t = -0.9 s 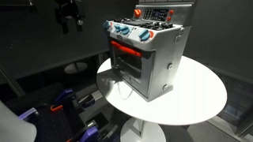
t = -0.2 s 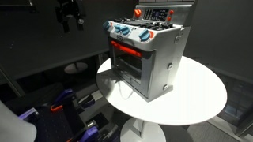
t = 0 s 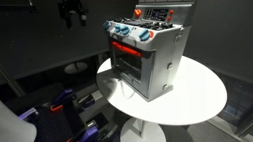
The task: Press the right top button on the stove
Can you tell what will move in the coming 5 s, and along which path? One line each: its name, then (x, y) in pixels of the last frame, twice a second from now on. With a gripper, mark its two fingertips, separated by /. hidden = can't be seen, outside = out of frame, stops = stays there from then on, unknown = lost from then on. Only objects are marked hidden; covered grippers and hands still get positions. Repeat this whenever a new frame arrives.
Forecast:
black two-finger robot gripper: (70, 29)/(83, 26) (84, 16)/(97, 12) (103, 7)/(117, 2) (108, 7)/(122, 3) (118, 7)/(131, 3) (133, 6)/(146, 2) (149, 5)/(161, 1) (159, 7)/(171, 4) (166, 11)/(178, 8) (171, 14)/(183, 11) (170, 13)/(182, 11)

